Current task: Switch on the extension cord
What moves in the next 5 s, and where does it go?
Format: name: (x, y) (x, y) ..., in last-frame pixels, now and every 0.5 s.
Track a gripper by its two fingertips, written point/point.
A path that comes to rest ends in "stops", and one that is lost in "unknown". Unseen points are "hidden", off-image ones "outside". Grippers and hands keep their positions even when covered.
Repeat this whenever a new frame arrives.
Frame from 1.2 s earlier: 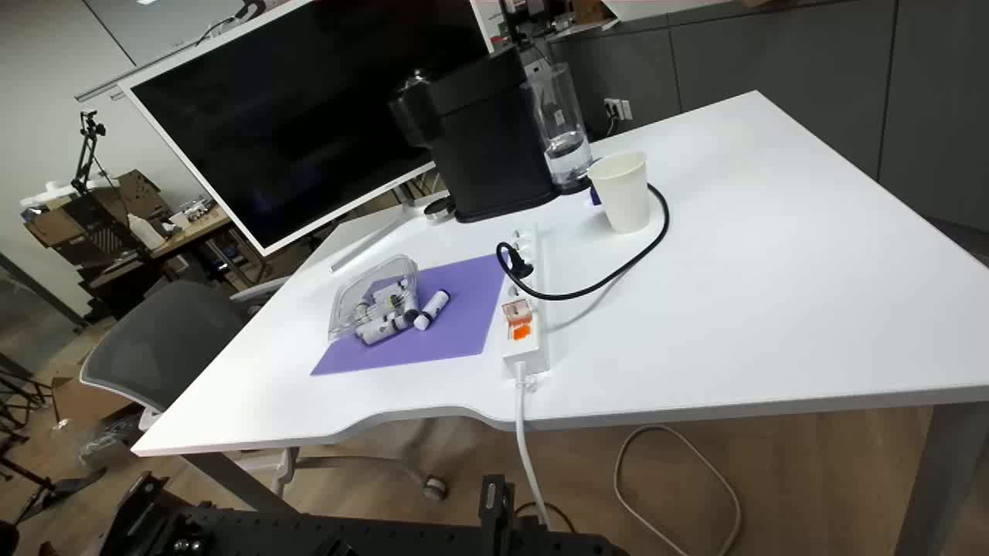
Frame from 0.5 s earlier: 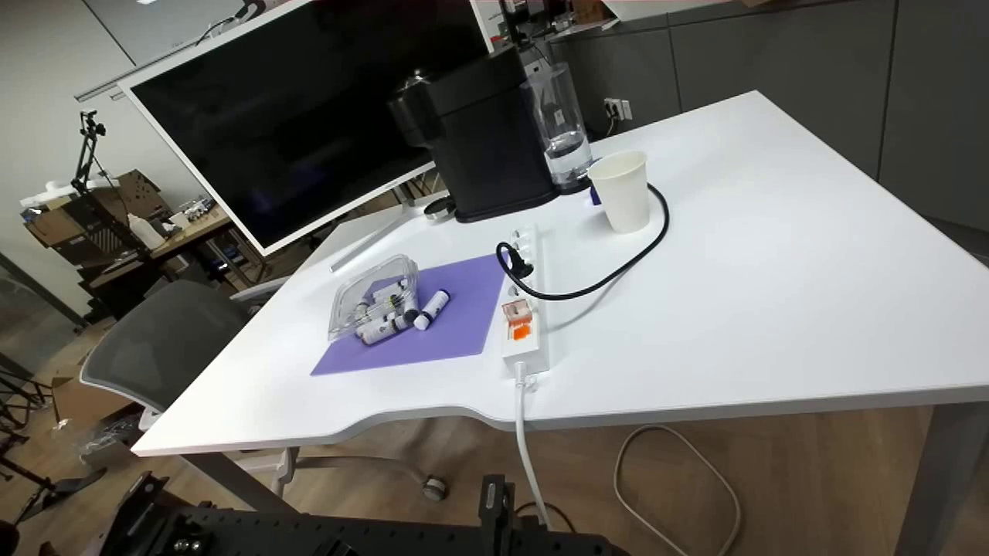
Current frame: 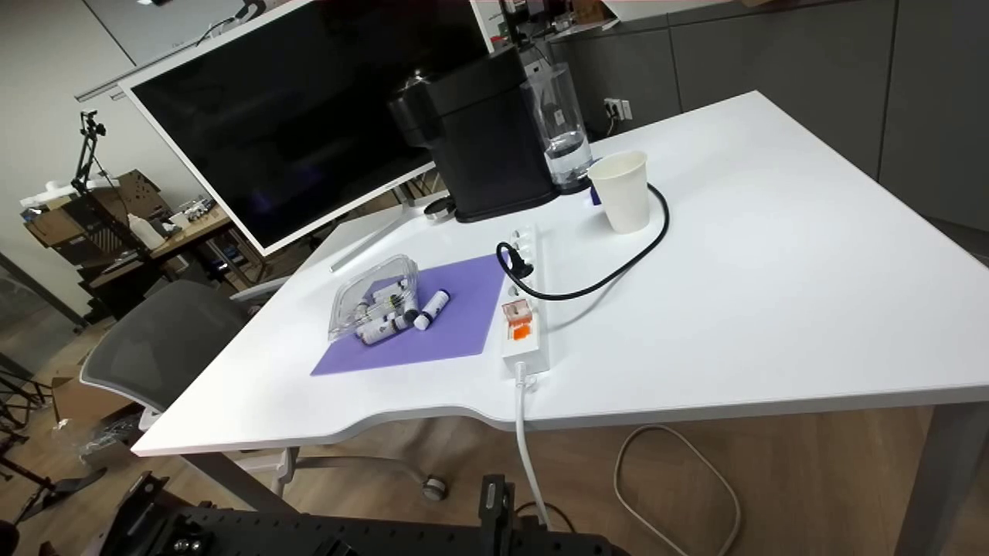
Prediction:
black two-finger gripper: outside (277, 120)/(382, 70) (360, 216)/(455, 186) (413, 287)/(502, 265) (441, 299)/(522, 280) (470, 306)/(529, 287) (494, 319)/(519, 310) (512, 328)/(519, 325) (521, 332)/(529, 329) stops

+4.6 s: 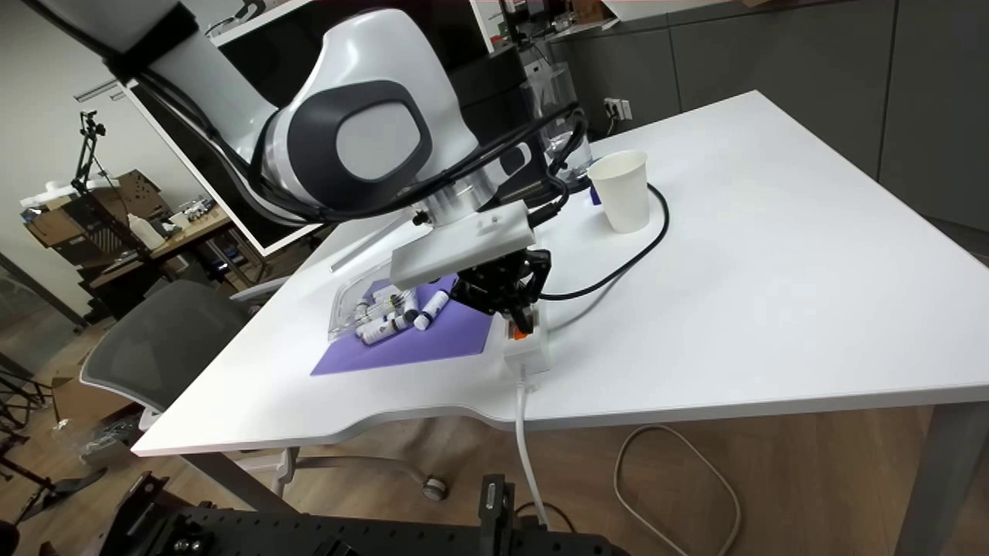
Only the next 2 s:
black two-finger gripper: (522, 332)/(530, 330) (522, 332)/(530, 330) (502, 303)/(510, 302) (467, 246)/(498, 233) (439, 232)/(504, 205)

